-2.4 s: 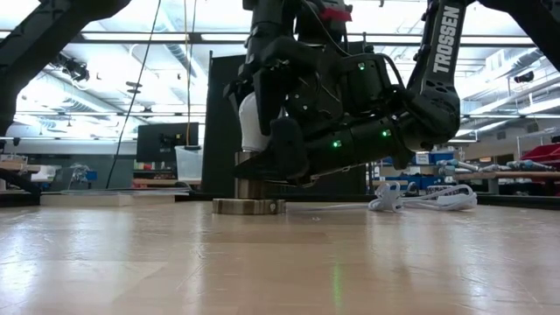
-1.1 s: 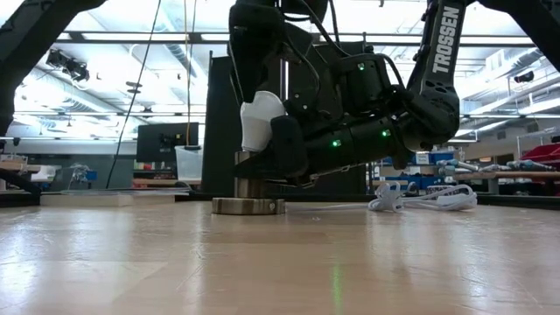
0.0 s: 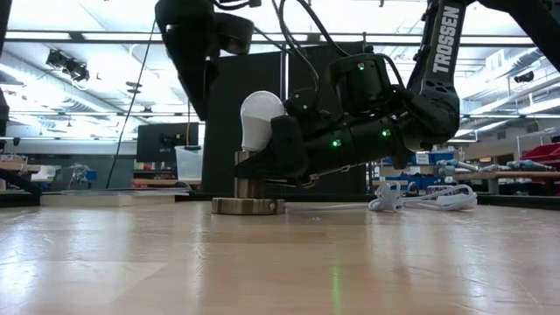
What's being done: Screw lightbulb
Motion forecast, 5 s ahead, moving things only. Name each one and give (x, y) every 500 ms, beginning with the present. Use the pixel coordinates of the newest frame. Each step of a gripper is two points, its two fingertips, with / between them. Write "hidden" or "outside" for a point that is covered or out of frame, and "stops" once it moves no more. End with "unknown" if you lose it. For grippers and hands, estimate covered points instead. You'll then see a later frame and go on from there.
robot's left gripper: (204, 121)/(200, 105) (237, 130)/(238, 118) (255, 131)/(253, 128) (264, 141)/(261, 141) (265, 143)/(262, 139) (263, 143)/(261, 140) (250, 147)/(259, 141) (250, 151)/(269, 141) (249, 156)/(272, 144) (250, 157)/(275, 138) (238, 146)/(257, 127)

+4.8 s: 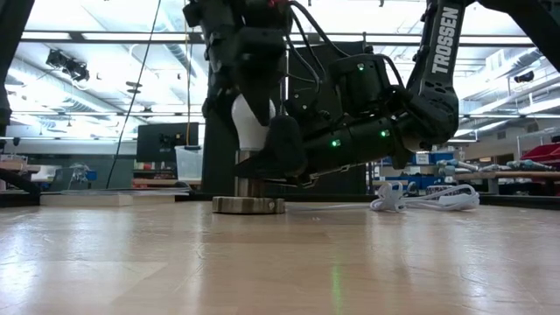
robot's left gripper: (245, 149)/(267, 128) (242, 139)/(258, 119) (228, 131)/(239, 112) (208, 117)/(211, 100) (182, 136)/(186, 121) (195, 112)/(208, 95) (195, 109)/(203, 92) (184, 122)/(182, 109) (182, 115)/(183, 91) (201, 127)/(204, 114) (223, 170)/(229, 162)
robot's right gripper: (235, 170)/(244, 174) (236, 170)/(245, 174) (235, 170)/(245, 174) (232, 169)/(243, 177) (245, 163)/(255, 171) (310, 144)/(312, 156) (346, 72)/(346, 102) (288, 38)/(300, 70) (264, 37)/(281, 69) (282, 54)/(298, 84) (293, 68)/(301, 94)

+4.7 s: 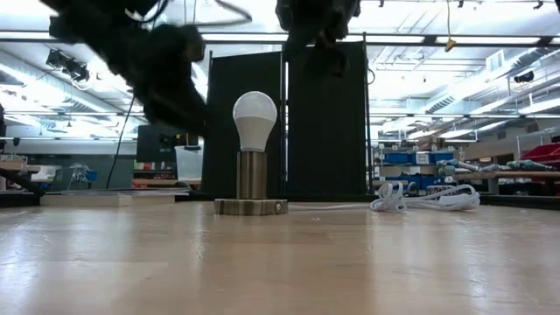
white light bulb: (255, 119) (255, 119) (271, 118) (287, 116) (292, 116) (298, 116) stops
metal lamp base with socket: (251, 188) (251, 188) (270, 189) (289, 189) (295, 189) (302, 189) stops
robot's left gripper: (212, 139)/(218, 127) (227, 187)/(234, 182) (250, 177)/(259, 167) (274, 182)/(286, 173) (304, 180)/(321, 171) (306, 180)/(321, 171) (304, 178)/(324, 165) (275, 173)/(290, 159) (275, 188)/(288, 178) (284, 182)/(297, 173) (285, 180)/(299, 170)
robot's right gripper: (287, 58)/(298, 88) (297, 69)/(302, 95) (308, 76)/(313, 100) (322, 57)/(324, 84) (330, 57)/(330, 84) (329, 56)/(329, 83) (333, 57)/(332, 84) (336, 59)/(335, 85) (325, 55)/(325, 82) stops

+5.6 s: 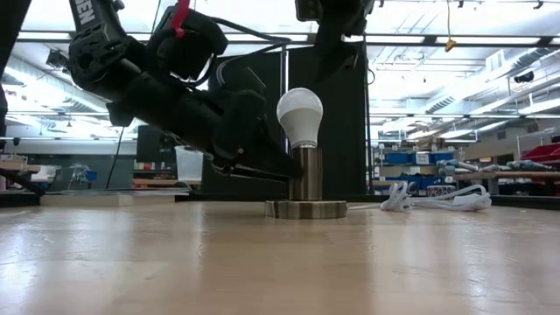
robot's right gripper: (317, 51)/(317, 78) (312, 49)/(313, 83) (295, 61)/(299, 94) (284, 85)/(288, 112) (290, 116)/(292, 136) (287, 126)/(289, 146) (285, 134)/(285, 149) (288, 135)/(285, 148) (305, 136)/(286, 146) (308, 141)/(283, 144) (314, 116)/(287, 127)

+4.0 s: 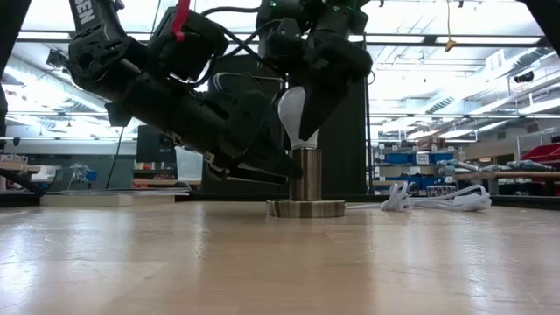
white light bulb: (301, 116) (296, 117) (291, 118) (289, 118) (289, 118) (289, 118) (289, 118) (286, 118) (278, 118) (275, 118) (288, 123)
metal lamp base with socket: (305, 189) (305, 189) (305, 189) (305, 189) (305, 189) (305, 189) (305, 189) (303, 189) (294, 189) stops
robot's left gripper: (287, 181)/(302, 176) (288, 180)/(303, 174) (288, 180)/(303, 174) (279, 170)/(293, 163) (259, 136)/(266, 125) (257, 108)/(260, 98) (263, 100)/(268, 80) (263, 102)/(267, 77) (260, 104)/(262, 79) (253, 109)/(251, 81) (254, 110)/(251, 88)
robot's right gripper: (305, 136)/(286, 146) (308, 141)/(283, 144) (314, 116)/(287, 127) (322, 99)/(300, 114) (338, 93)/(323, 115) (335, 116)/(337, 137) (326, 145)/(334, 162) (310, 163)/(320, 178) (291, 180)/(305, 193) (279, 181)/(292, 192) (277, 182)/(285, 188)

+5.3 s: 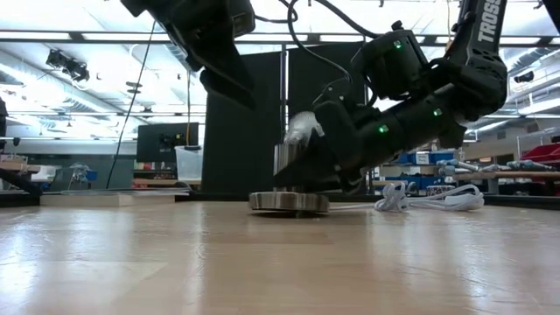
white light bulb: (303, 131) (221, 186) (135, 189) (141, 190) (224, 190) (252, 190) (245, 190) (239, 188) (248, 163) (280, 126) (317, 86)
robot's left gripper: (255, 109)/(255, 92) (244, 119)/(248, 100) (188, 161)/(205, 145) (244, 115)/(250, 91) (254, 98)/(224, 82) (259, 172)/(229, 177) (265, 191)/(228, 204) (258, 192)/(224, 202) (254, 178)/(223, 184) (304, 109)/(293, 96) (323, 95)/(326, 72)
robot's right gripper: (277, 182)/(285, 188) (277, 183)/(285, 193) (279, 154)/(286, 167) (313, 121)/(316, 138) (353, 95)/(351, 120) (356, 102)/(359, 131) (355, 97)/(358, 129) (351, 94)/(356, 127) (343, 89)/(351, 122) (336, 78)/(347, 110) (368, 103)/(379, 133)

